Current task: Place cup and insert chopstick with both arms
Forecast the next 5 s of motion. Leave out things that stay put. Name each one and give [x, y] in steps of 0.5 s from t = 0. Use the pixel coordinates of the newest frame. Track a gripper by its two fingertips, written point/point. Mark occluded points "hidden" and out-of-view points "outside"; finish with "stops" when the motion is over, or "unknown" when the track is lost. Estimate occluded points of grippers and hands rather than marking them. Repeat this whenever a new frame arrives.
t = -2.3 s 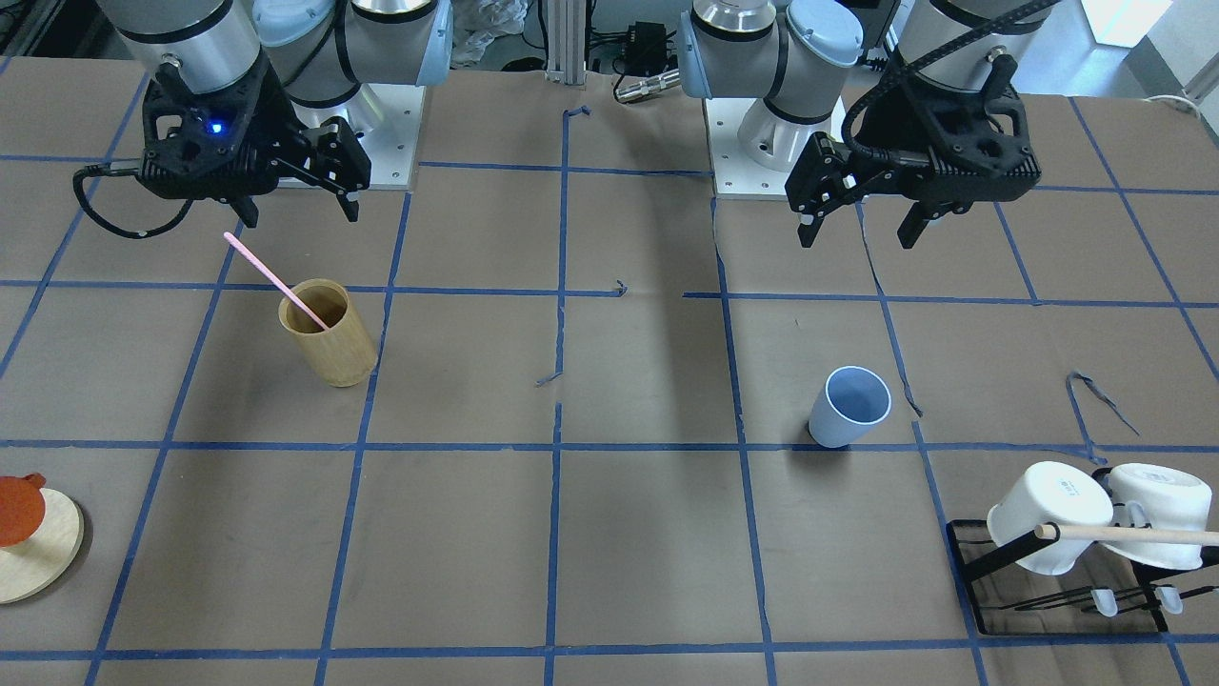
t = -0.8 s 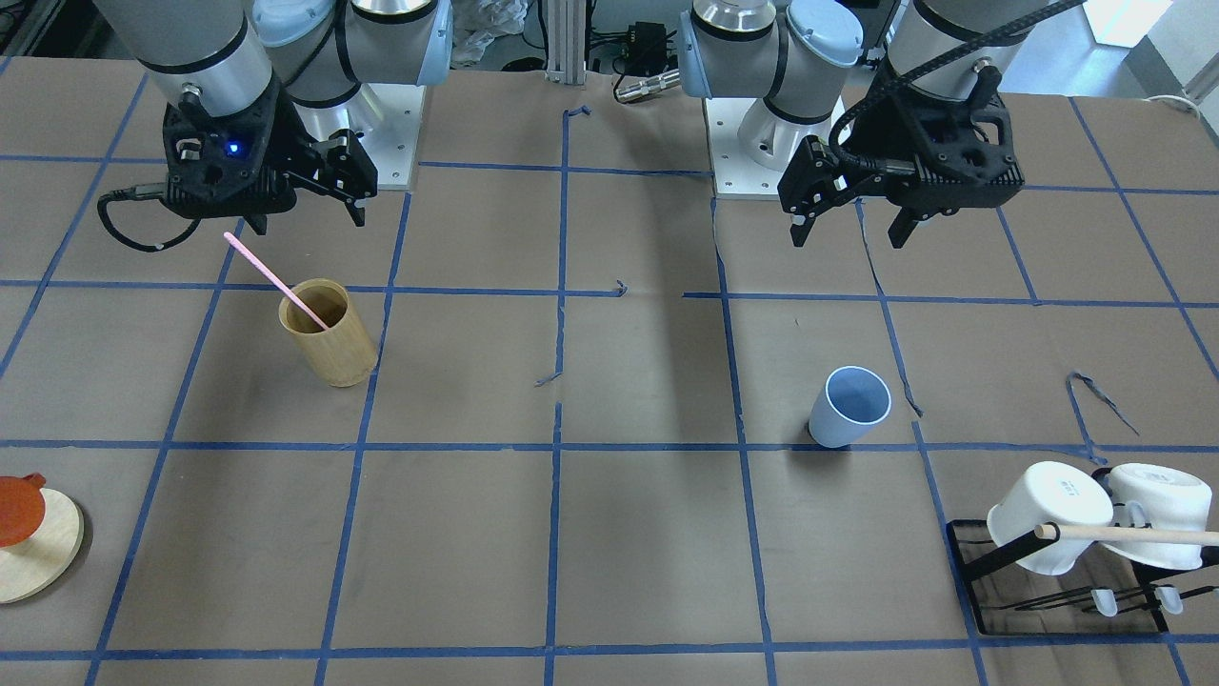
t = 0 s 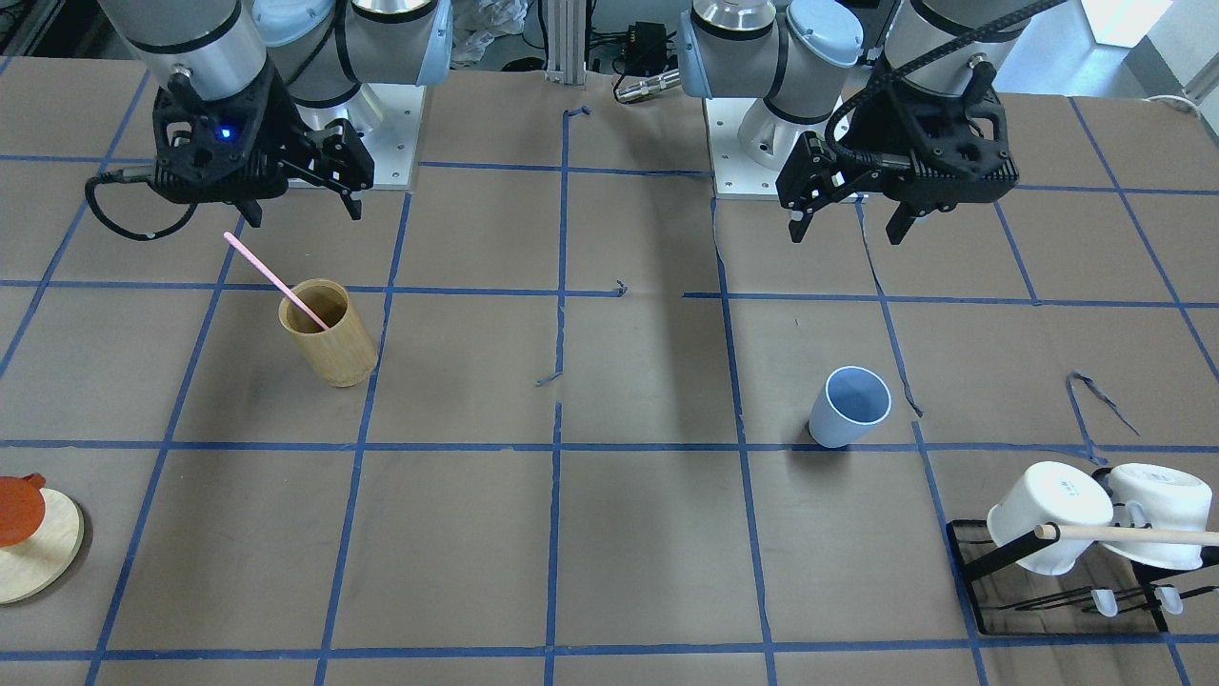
light blue cup: [850, 406] [850, 406] [850, 406] [849, 407] [848, 408] [797, 411] [731, 415] [664, 419] [626, 441] [590, 465] [558, 486]
robot's left gripper: [886, 239]/[797, 237] [914, 277]/[833, 272] [948, 347]/[874, 347] [932, 379]/[865, 382] [901, 393]/[847, 397] [868, 405]/[861, 406] [803, 414]/[799, 415] [695, 405]/[691, 406] [622, 445]/[618, 446] [606, 470]/[601, 471] [591, 473]/[587, 473]
robot's right gripper: [355, 216]/[264, 222] [329, 200]/[235, 202] [275, 225]/[178, 231] [266, 239]/[180, 262] [276, 232]/[208, 253] [273, 235]/[226, 249] [265, 239]/[233, 249] [262, 242]/[237, 249] [271, 245]/[249, 252] stops

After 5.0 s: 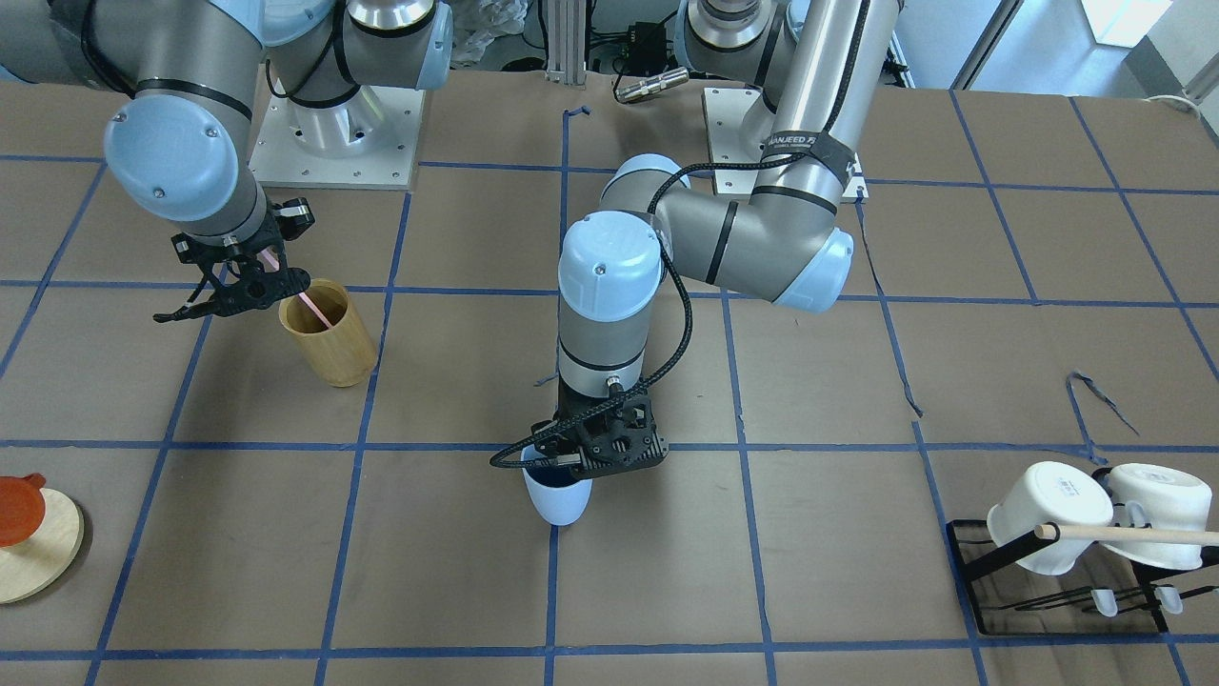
pink chopstick: [305, 301] [306, 304] [306, 307] [304, 300] [297, 279] [324, 286] [388, 321] [453, 357] [499, 383] [535, 403] [550, 424]
robot's left gripper: [591, 472]/[587, 473] [590, 475]/[580, 477] [646, 461]/[575, 463] [794, 414]/[706, 413] [873, 321]/[783, 325] [919, 281]/[828, 288] [953, 240]/[856, 251] [962, 248]/[865, 259] [951, 259]/[856, 270] stops
robot's right gripper: [272, 244]/[250, 250] [271, 244]/[256, 248] [270, 245]/[263, 247] [285, 245]/[278, 248] [270, 211]/[262, 213] [237, 177]/[228, 179] [255, 185]/[246, 187] [401, 256]/[392, 258] [489, 290]/[481, 293] [510, 310]/[502, 314] [514, 325]/[506, 328]

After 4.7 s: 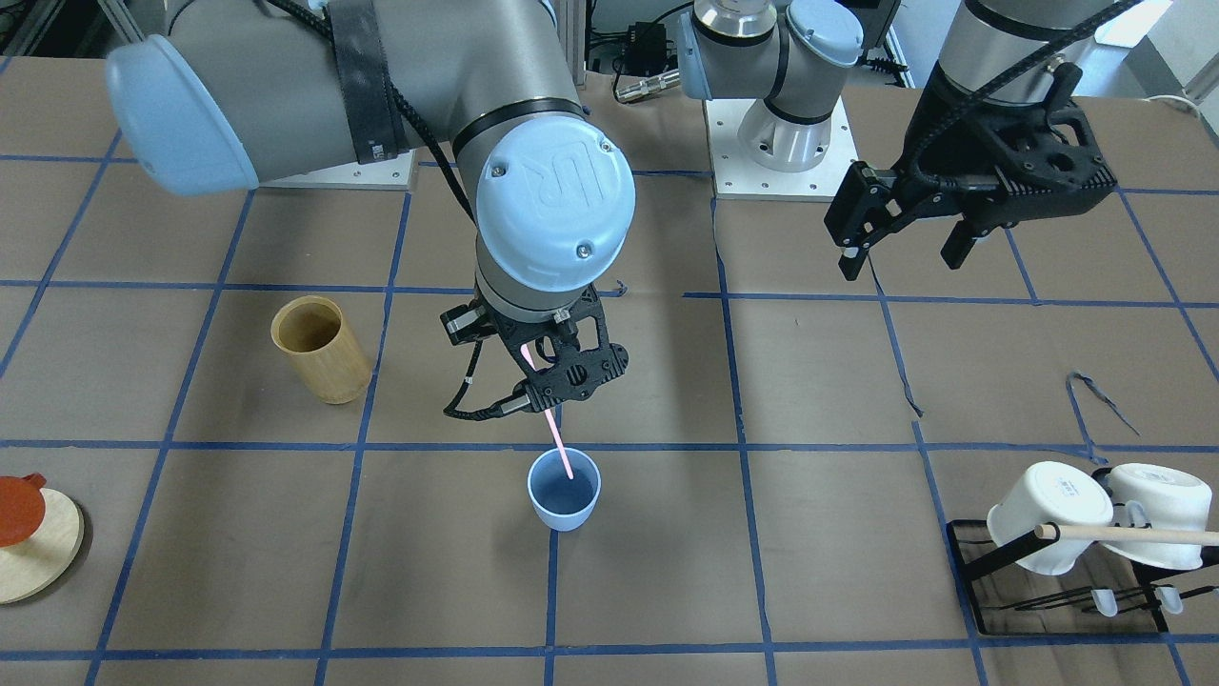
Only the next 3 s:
pink chopstick: [547, 410] [552, 432] [548, 440] [543, 447] stops
robot's right gripper: [513, 317]/[505, 320] [512, 329]/[505, 332] [524, 329]/[495, 342] [539, 311]/[465, 343] [440, 321]/[338, 347] [383, 286]/[287, 302] [376, 233]/[284, 247]

